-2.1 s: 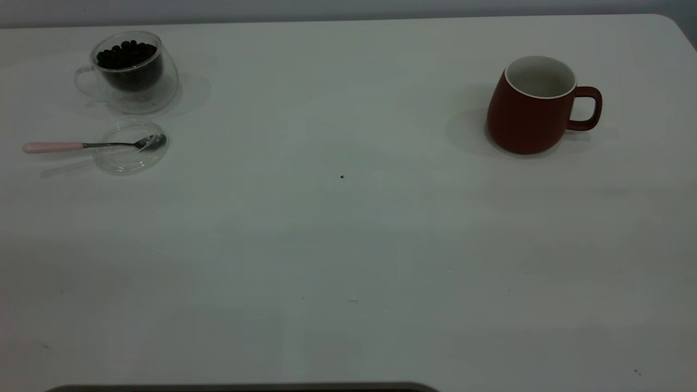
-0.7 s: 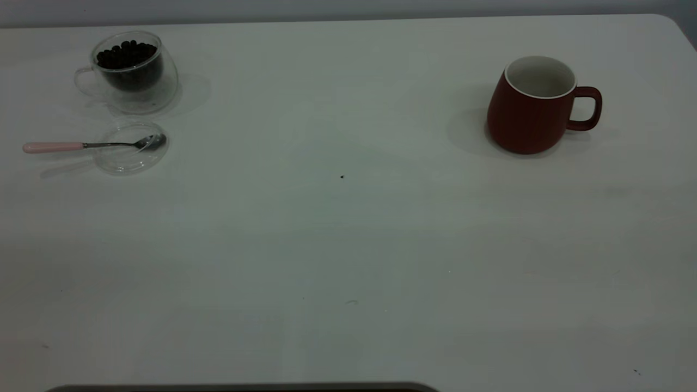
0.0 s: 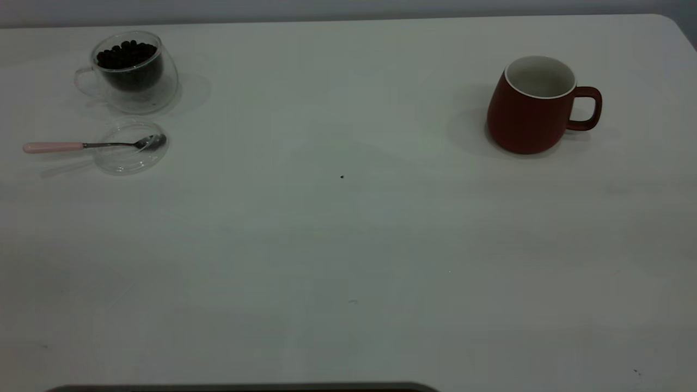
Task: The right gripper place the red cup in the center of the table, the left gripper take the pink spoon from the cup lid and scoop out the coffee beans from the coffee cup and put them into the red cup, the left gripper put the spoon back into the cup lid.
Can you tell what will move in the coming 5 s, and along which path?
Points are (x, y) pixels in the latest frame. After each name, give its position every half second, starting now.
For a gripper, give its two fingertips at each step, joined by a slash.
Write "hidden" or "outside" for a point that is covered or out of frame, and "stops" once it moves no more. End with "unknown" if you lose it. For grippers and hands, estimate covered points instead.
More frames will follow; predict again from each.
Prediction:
red cup: (539, 106) (539, 106) (539, 106) (539, 106) (538, 106) (495, 113) (406, 126) (359, 132) (346, 135) stops
robot's right gripper: outside outside outside (626, 129)/(640, 89) (591, 117)/(602, 78) (530, 131)/(537, 92) (420, 145)/(435, 108) (359, 148)/(380, 111) (410, 13)/outside outside outside

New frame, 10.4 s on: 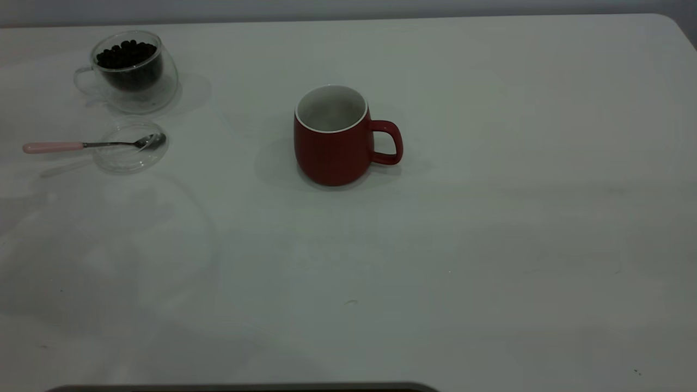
pink-handled spoon: (95, 145) (95, 145) (95, 145) (95, 145) (95, 145) (92, 144) (84, 142) (77, 141) (58, 113) (35, 44) (54, 26)
robot's left gripper: outside outside outside (20, 200)/(25, 165) (60, 182)/(65, 150) (71, 172)/(74, 139) (71, 172)/(74, 148) (71, 164)/(72, 159) (22, 138)/(23, 132) outside (34, 41)/(37, 38)

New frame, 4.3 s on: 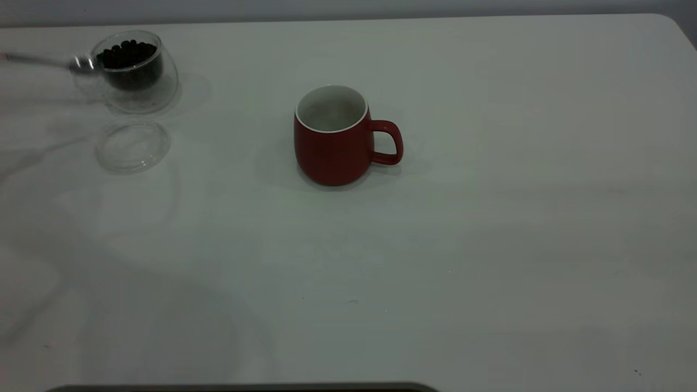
pink-handled spoon: (29, 60) (44, 17) (73, 46) (87, 60) (81, 62) (61, 53) (57, 39) (59, 31) (73, 32) (132, 35) (200, 44)
robot's left gripper: outside (10, 31)/(12, 28) (51, 64)/(54, 60) (66, 80)/(68, 75) (57, 83)/(59, 77) (36, 75)/(37, 68) (31, 64)/(32, 56) (33, 56)/(32, 48) (38, 59)/(38, 51) (102, 57)/(102, 49) (185, 60)/(186, 52)

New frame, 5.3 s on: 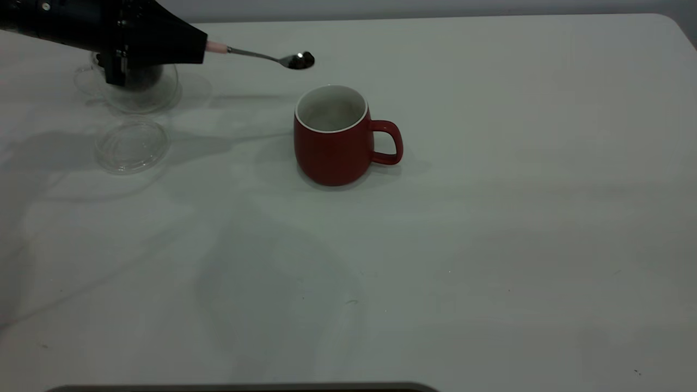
pink-handled spoon: (242, 52) (256, 68) (269, 84) (261, 68) (253, 52) (190, 82) (127, 112) (65, 141) (80, 144) (98, 144) (106, 146)
robot's left gripper: (214, 69)/(216, 62) (227, 83)/(229, 76) (240, 95)/(242, 90) (243, 83)/(244, 84) (220, 64)/(221, 61) (76, 69)/(76, 63) (6, 124)/(6, 117) (34, 173)/(36, 166) (63, 182)/(64, 175) (87, 176)/(88, 169) (86, 179)/(88, 162)

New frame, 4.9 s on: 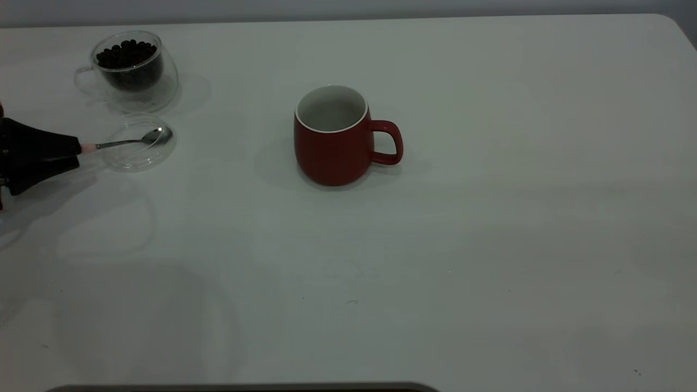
robot's left gripper: (86, 177)/(88, 164) (78, 177)/(83, 146) (47, 158)/(54, 128) (2, 52)/(24, 22) outside outside outside outside outside outside outside

